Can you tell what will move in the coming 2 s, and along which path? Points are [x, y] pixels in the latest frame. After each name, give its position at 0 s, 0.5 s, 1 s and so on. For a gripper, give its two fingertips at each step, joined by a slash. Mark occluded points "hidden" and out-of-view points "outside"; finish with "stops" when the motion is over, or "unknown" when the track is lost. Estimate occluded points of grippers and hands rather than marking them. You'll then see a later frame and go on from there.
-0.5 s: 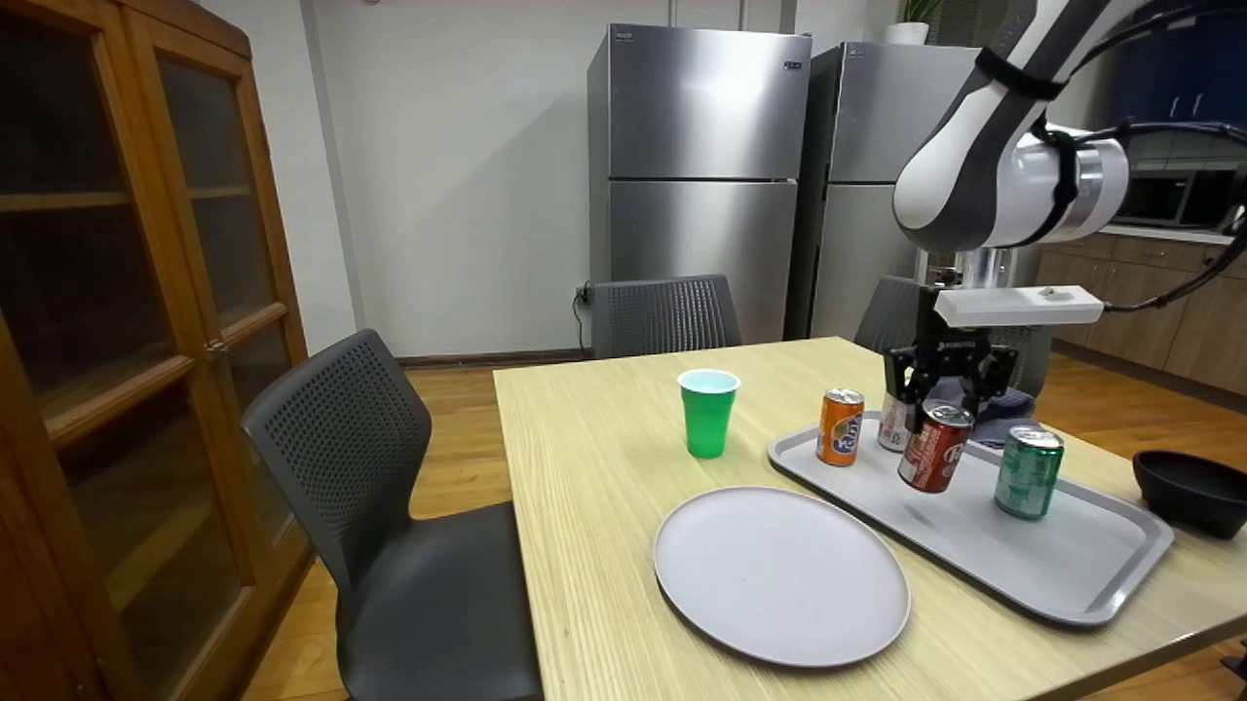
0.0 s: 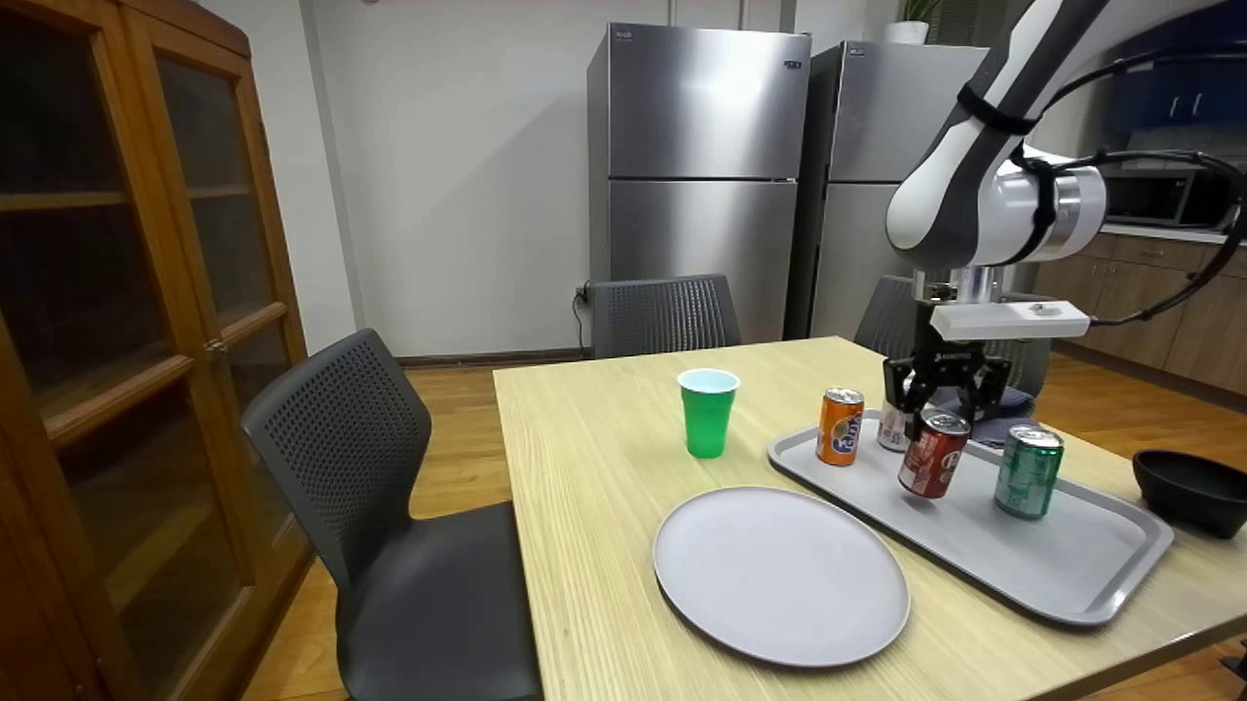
gripper: [961, 437]/[916, 440] [956, 440]/[912, 444] [952, 409]/[889, 415] [914, 358]/[855, 363] [898, 356]/[840, 361]

